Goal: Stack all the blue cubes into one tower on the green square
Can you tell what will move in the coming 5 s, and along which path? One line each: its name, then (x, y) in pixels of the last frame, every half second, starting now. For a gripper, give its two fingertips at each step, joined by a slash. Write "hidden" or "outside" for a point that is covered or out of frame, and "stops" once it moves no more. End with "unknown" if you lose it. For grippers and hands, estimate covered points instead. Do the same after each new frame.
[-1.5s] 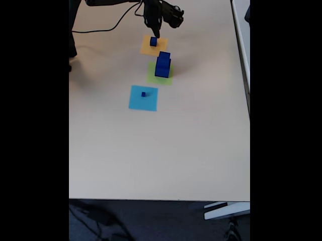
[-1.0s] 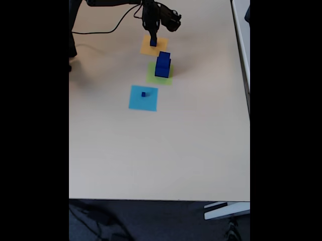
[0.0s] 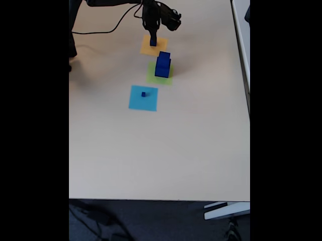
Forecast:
small blue cube: (153, 42) (153, 42) (153, 42) (154, 42) (155, 42) (169, 39) (180, 38) (175, 47) (172, 48) (168, 49) (166, 51)
gripper: (158, 34)/(157, 42) (157, 34)/(156, 42) (156, 36)/(155, 44) (156, 39)/(156, 46) (158, 40)/(157, 43) (173, 31)/(174, 34) (182, 34)/(183, 38) (178, 44)/(178, 48) (175, 46)/(174, 50) (171, 47)/(170, 51) (168, 49)/(168, 53)

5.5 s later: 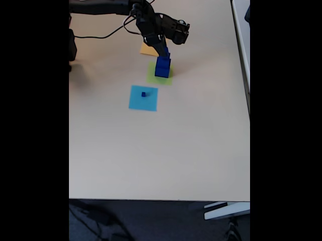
gripper: (167, 50)/(166, 54) (166, 51)/(166, 55) (167, 51)/(166, 56) (168, 50)/(167, 59) (194, 27)/(197, 35) (189, 39)/(190, 46) (168, 63)/(169, 71) (158, 63)/(159, 71) (149, 74)/(147, 82) (146, 79)/(144, 87) (146, 82)/(145, 90)

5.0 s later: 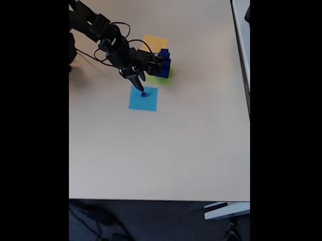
tiny blue cube: (143, 94) (143, 94) (143, 94) (143, 94) (143, 93) (144, 86) (152, 69) (159, 58) (162, 52) (164, 49) (165, 49)
gripper: (146, 82)/(145, 90) (145, 87)/(143, 95) (146, 91)/(143, 98) (146, 92)/(144, 97) (146, 91)/(145, 93) (146, 87)/(146, 88) (152, 72)/(151, 73) (161, 54)/(160, 55) (166, 51)/(166, 53) stops

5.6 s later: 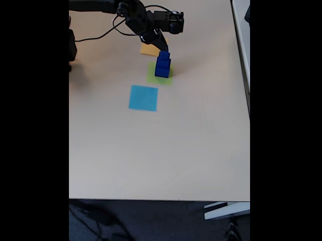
gripper: (168, 47)/(168, 48) (169, 47)/(170, 48) (170, 46)/(170, 47) (168, 48)/(168, 49) (168, 48)/(168, 49) (167, 49)/(166, 50) (167, 49)/(166, 50) (167, 49)/(166, 52) (169, 49)/(169, 55) (190, 13)/(190, 13) outside

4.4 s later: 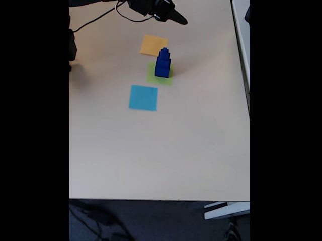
gripper: (185, 28)/(186, 29) outside outside (95, 17)/(95, 17) (99, 20)/(99, 20) (112, 31)/(112, 31) (132, 30)/(132, 30) (144, 33)/(144, 33) (154, 28)/(154, 28) (155, 30)/(155, 30) (156, 27)/(156, 27)

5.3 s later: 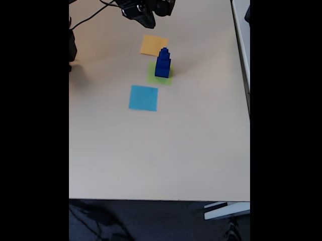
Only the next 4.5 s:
gripper: (155, 28)/(155, 28) (155, 28)/(155, 28) (154, 26)/(154, 26) (144, 14)/(144, 14) (132, 10)/(132, 10) (119, 16)/(119, 16) (118, 25)/(118, 25) (115, 29)/(115, 29) (114, 37)/(114, 37) (110, 48)/(110, 48)

